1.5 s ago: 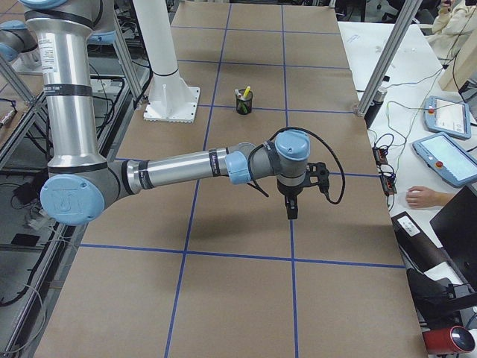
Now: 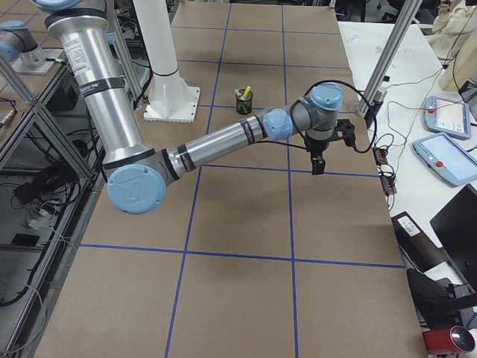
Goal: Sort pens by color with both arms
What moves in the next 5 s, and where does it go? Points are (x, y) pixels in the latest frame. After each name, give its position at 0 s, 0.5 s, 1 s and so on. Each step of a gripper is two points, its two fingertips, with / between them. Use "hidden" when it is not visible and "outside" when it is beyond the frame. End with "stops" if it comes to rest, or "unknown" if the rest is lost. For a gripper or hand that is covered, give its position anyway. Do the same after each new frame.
robot's right gripper: (309, 153)/(314, 174) (311, 135)/(310, 154) (302, 116)/(297, 133) (290, 104)/(282, 120) (282, 94)/(273, 109) (274, 82)/(263, 96) (266, 79)/(255, 92) (261, 80)/(248, 90) (254, 81)/(239, 89) (249, 81)/(234, 89) (247, 82)/(232, 89)

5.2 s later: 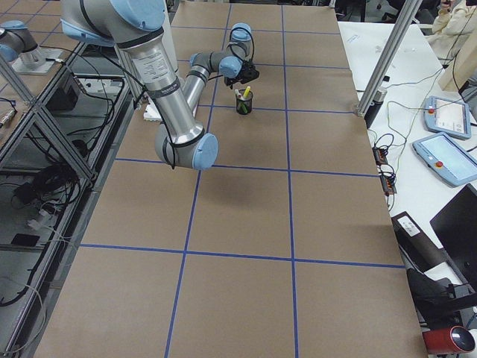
robot's right gripper: (246, 83)/(231, 89) (244, 85)/(230, 90) (242, 86)/(231, 91) (245, 87)/(233, 93) (245, 88)/(234, 93) (244, 87)/(233, 93) (244, 88)/(232, 94) (245, 91)/(233, 96) stops

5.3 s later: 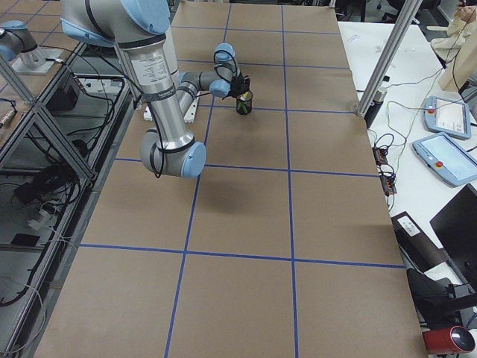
blue pen: hidden hidden hidden hidden hidden hidden hidden (246, 90) (256, 81) (267, 71) (280, 75)
robot's right gripper: (244, 94)/(236, 98) (243, 95)/(237, 97) (243, 95)/(239, 97) (243, 95)/(239, 97) (243, 95)/(239, 97) (242, 94)/(239, 96) (242, 90)/(239, 91) (245, 83)/(242, 85) (253, 75)/(250, 77) (263, 64)/(260, 67) (278, 68)/(275, 72)

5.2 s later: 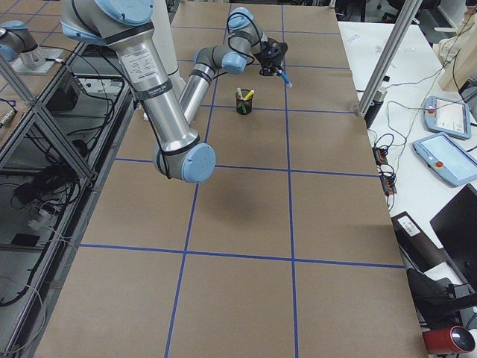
blue pen: (285, 78) (288, 92) (292, 106) (290, 111) (286, 114) (281, 117) (276, 121) stops
robot's left gripper: outside outside outside outside outside outside outside outside outside/(274, 0) (264, 17)/(271, 20) (266, 36)/(273, 40)
robot's right gripper: (283, 74)/(280, 78) (291, 96)/(290, 99) (289, 101)/(288, 104) (286, 105)/(286, 107) (283, 108)/(283, 111) (282, 107)/(282, 112) (280, 100)/(280, 113) (282, 100)/(282, 113) (282, 98)/(282, 113) (287, 99)/(287, 114) (288, 105)/(290, 120)

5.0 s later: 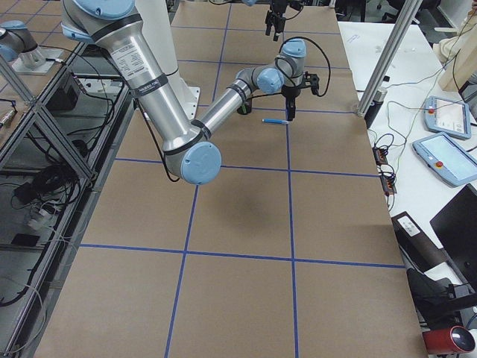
robot's left gripper: (267, 37)/(274, 42) (268, 57)/(274, 65) (259, 68)/(263, 77) (247, 75)/(252, 84) (244, 81)/(251, 91) (244, 88)/(252, 98) (239, 91)/(246, 102) (238, 94)/(244, 103) stops
robot's right gripper: (288, 105)/(290, 120) (286, 109)/(289, 125) (283, 111)/(286, 126) (282, 111)/(285, 126) stops

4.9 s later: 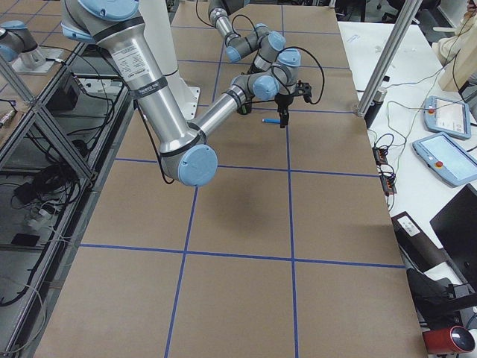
robot's left gripper: (237, 96)/(242, 103) (237, 96)/(241, 102) (237, 97)/(240, 101) (237, 97)/(239, 101) (235, 96)/(237, 99) (231, 91)/(233, 93) (229, 79)/(230, 81) (247, 69)/(248, 70) (266, 69)/(267, 70) (284, 81)/(285, 82) (287, 91)/(288, 92)

